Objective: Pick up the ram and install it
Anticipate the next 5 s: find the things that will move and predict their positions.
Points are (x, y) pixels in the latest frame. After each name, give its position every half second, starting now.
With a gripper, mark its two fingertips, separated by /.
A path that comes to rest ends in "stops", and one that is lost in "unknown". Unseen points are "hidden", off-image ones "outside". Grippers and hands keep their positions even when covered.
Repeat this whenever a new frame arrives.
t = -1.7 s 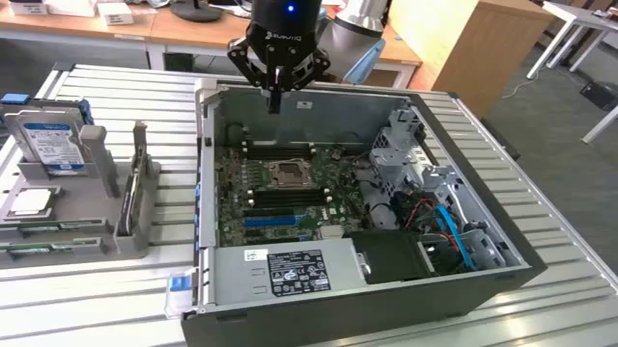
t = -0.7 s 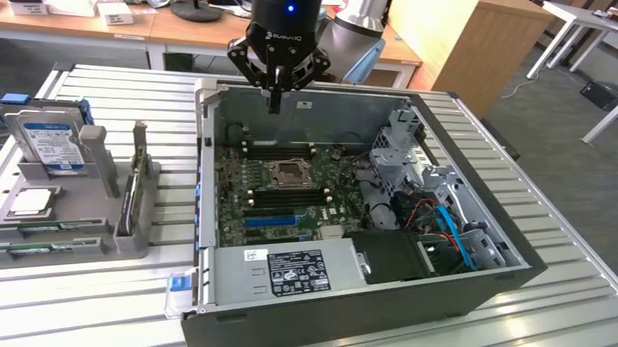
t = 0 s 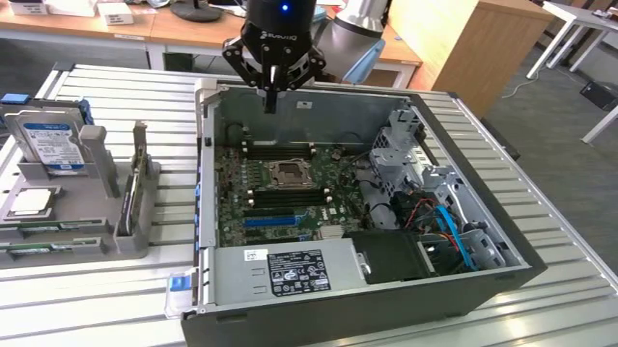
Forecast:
black Robotiq gripper: (267, 113)/(272, 113) (256, 112)/(261, 112) (243, 112)/(248, 112) (226, 111)/(232, 111) (210, 111)/(216, 111) (193, 110)/(199, 110) (178, 110)/(184, 110) (164, 109)/(170, 109) (147, 109)/(152, 109) (129, 109)/(135, 109) (111, 108)/(117, 108)

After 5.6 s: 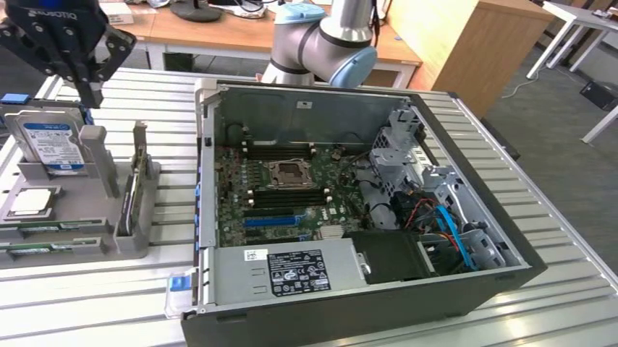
black Robotiq gripper: (90, 107)/(96, 107) (81, 107)/(87, 107) (72, 107)/(78, 107) (63, 106)/(69, 106) (54, 106)/(60, 106) (49, 109)/(55, 109) (45, 112)/(51, 112) (41, 116)/(47, 116) (38, 120)/(43, 120) stops

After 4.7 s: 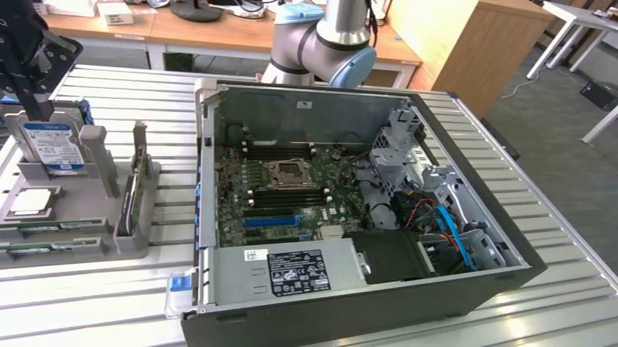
black Robotiq gripper: (38, 120)/(43, 120) (31, 120)/(37, 120) (27, 120)/(32, 120) stops

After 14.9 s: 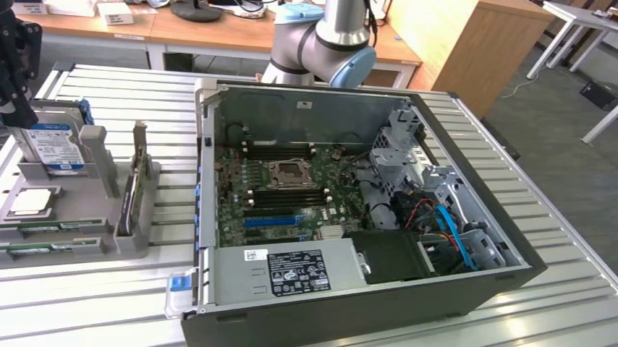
black Robotiq gripper: (24, 127)/(29, 124) (22, 129)/(30, 123) (20, 130)/(32, 122) (18, 132)/(33, 120) (18, 134)/(34, 120) (20, 136)/(35, 122) (22, 138)/(37, 124) (25, 144)/(39, 130) (28, 149)/(42, 136) (31, 155)/(44, 141) (34, 161)/(46, 147)

